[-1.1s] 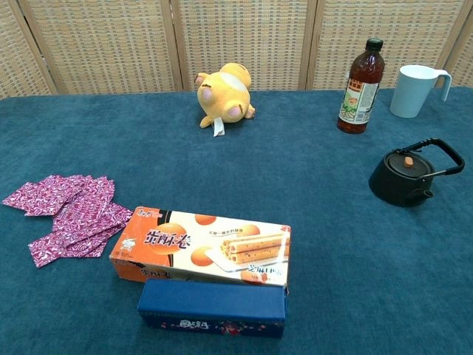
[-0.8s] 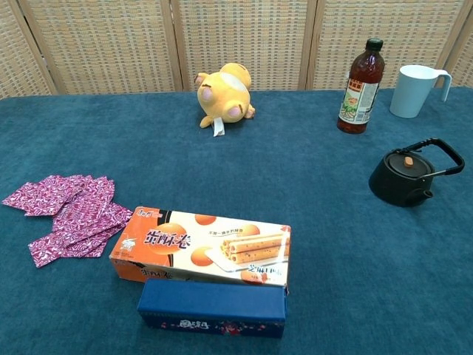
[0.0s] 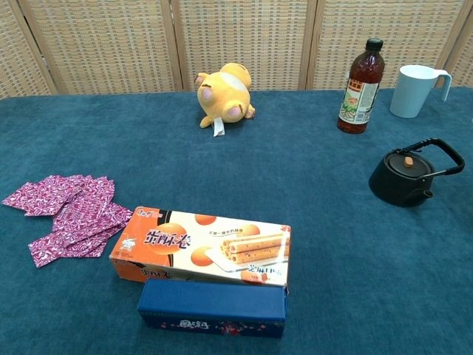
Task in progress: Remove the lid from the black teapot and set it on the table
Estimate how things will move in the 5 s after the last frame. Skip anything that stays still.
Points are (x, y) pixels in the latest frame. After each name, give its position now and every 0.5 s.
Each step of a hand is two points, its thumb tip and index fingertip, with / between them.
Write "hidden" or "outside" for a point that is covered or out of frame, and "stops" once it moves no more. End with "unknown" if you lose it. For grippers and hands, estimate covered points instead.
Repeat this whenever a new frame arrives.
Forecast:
black teapot: (406, 176) (406, 176) (404, 177) (393, 185) (378, 201) (375, 206) stops
black teapot lid with wooden knob: (408, 165) (408, 165) (406, 166) (395, 174) (382, 190) (378, 196) stops
five-fingered robot hand: outside (472, 122)/(441, 109) (437, 134)/(403, 133) (405, 143)/(372, 141) (368, 149)/(333, 145) (359, 144)/(332, 129) (365, 159)/(354, 138) (365, 176)/(361, 165) (368, 194)/(366, 183) (371, 198)/(368, 187) (375, 197)/(371, 189)

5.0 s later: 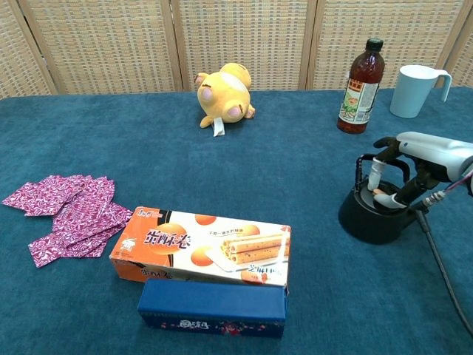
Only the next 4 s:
black teapot: (377, 206) (384, 207) stops
black teapot lid with wooden knob: (381, 196) (388, 197) (390, 197) (391, 189) (379, 176) (328, 174) (326, 191) (327, 199) (327, 200)
five-fingered robot hand: (375, 197)/(371, 189) (383, 198)/(379, 190) (385, 196)/(381, 189) (387, 185)/(381, 180) (375, 172)/(369, 166) (324, 169)/(319, 164) (320, 190)/(314, 178) (335, 178)/(316, 131) (439, 154)/(410, 72)

